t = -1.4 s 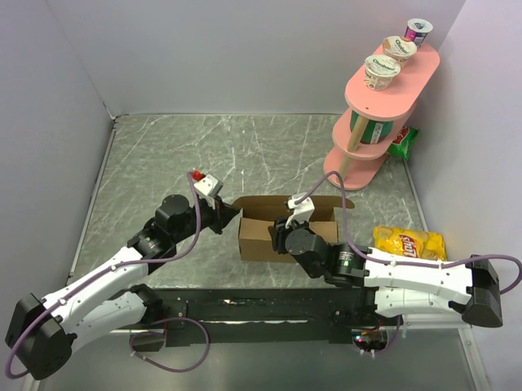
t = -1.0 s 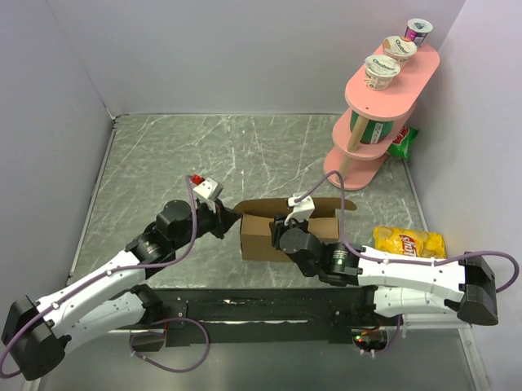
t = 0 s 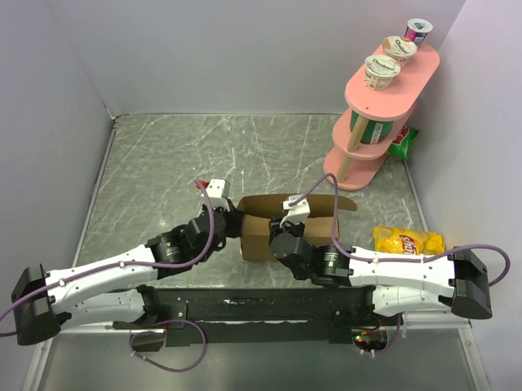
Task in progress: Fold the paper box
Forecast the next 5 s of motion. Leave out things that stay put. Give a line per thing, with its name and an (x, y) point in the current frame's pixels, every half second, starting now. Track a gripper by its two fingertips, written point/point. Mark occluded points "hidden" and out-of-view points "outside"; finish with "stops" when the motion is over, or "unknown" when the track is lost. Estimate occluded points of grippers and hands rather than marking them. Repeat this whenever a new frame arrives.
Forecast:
robot's left gripper: (244, 212)/(244, 212) (241, 214)/(260, 218) (229, 200)/(252, 206) (230, 190)/(245, 196) (238, 197)/(240, 198) (242, 200)/(242, 200) (244, 207)/(244, 207) (246, 212)/(246, 212) (246, 211)/(246, 211) (247, 213)/(247, 213) (247, 221)/(247, 221)

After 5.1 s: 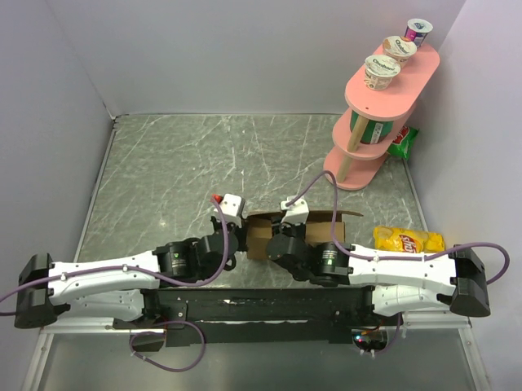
brown cardboard box: (295, 235) (295, 239) (294, 243) (296, 244) (297, 244) (293, 243) (288, 241) (281, 237) stops
robot's left gripper: (249, 222)/(249, 222) (252, 223)/(252, 223) (248, 219)/(248, 219) (252, 216)/(252, 216) (253, 211)/(253, 211) (249, 213)/(249, 213) (239, 212)/(239, 212) (225, 211)/(225, 211) stops
robot's right gripper: (275, 224)/(284, 223) (277, 237)/(299, 227) (309, 219)/(334, 209) (338, 232)/(363, 223) (334, 239)/(359, 234) (328, 241)/(343, 243) (323, 235)/(332, 237) (305, 228)/(321, 229) (314, 230)/(330, 232) (317, 232)/(329, 233) (320, 227)/(331, 228)

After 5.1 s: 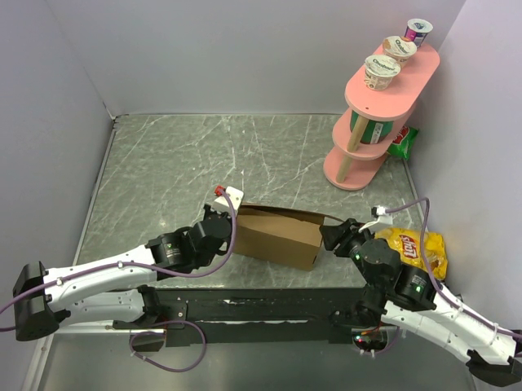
robot's right gripper: (321, 226)/(332, 228) (323, 226)/(330, 227) (323, 227)/(325, 227) (324, 227)/(324, 227) (324, 228)/(325, 228) (322, 233)/(323, 233) (319, 235)/(329, 239) (313, 247)/(336, 244) (311, 212)/(337, 203) (321, 222)/(346, 212) (334, 223)/(339, 222)

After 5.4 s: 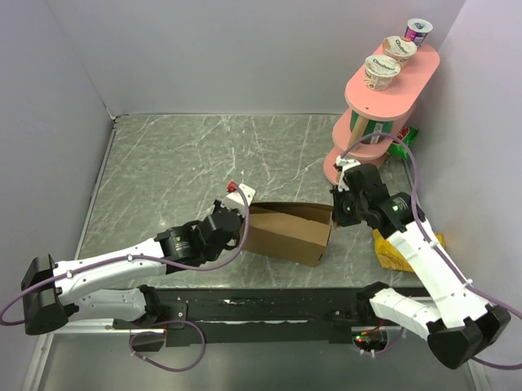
brown cardboard box: (287, 232) (291, 228) (292, 226) (298, 226) (299, 224) (300, 221) (301, 219) (302, 217) (303, 218) (301, 213) (293, 222)
robot's left gripper: (237, 211)/(237, 211) (238, 209)/(238, 209) (239, 207)/(239, 207) (246, 208)/(246, 208) (246, 207)/(246, 207) (245, 207)/(245, 207) (246, 205)/(246, 205) (247, 204)/(247, 204) (247, 202)/(250, 203) (243, 206)/(265, 220) (224, 206)/(250, 222)
robot's right gripper: (333, 217)/(333, 217) (332, 212)/(332, 212) (332, 209)/(332, 209) (340, 209)/(340, 209) (339, 205)/(339, 205) (339, 201)/(339, 201) (340, 201)/(340, 201) (340, 196)/(340, 196) (342, 199)/(342, 199) (341, 197)/(341, 197) (335, 193)/(335, 193)

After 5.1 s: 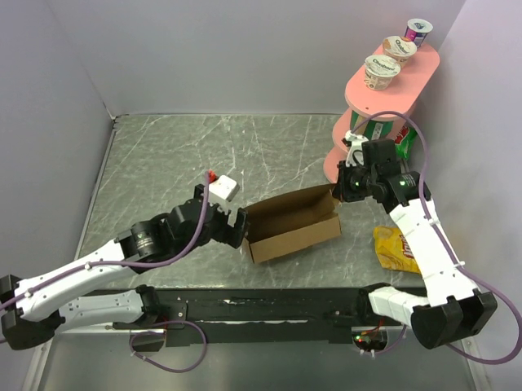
brown cardboard box: (292, 223) (287, 209) (282, 201) (281, 200) (280, 198) (278, 196) (278, 192) stops
robot's left gripper: (222, 207)/(248, 223) (228, 205)/(247, 216) (218, 196)/(240, 205) (221, 184)/(239, 195) (287, 198)/(297, 211) (293, 195)/(303, 206) (293, 186)/(303, 196) (293, 184)/(303, 195) (293, 184)/(303, 194) (291, 180)/(306, 195) (240, 162)/(261, 181)
robot's right gripper: (334, 194)/(334, 194) (334, 191)/(334, 191) (329, 190)/(329, 190) (326, 187)/(326, 187) (325, 185)/(325, 185) (323, 184)/(323, 184) (323, 179)/(323, 179) (322, 177)/(322, 177) (324, 181)/(324, 181) (325, 182)/(325, 182) (322, 177)/(322, 177)

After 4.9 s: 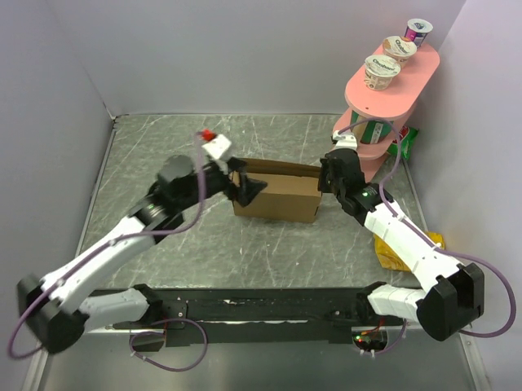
robot's left gripper: (246, 163)/(266, 181) (216, 167)/(236, 176) (224, 169)/(230, 172) (229, 169)/(229, 169) (231, 169)/(231, 169) (230, 170)/(230, 170) (230, 173)/(230, 173) (231, 170)/(231, 170) (231, 170)/(231, 170) (230, 175)/(230, 175) (232, 175)/(232, 175)

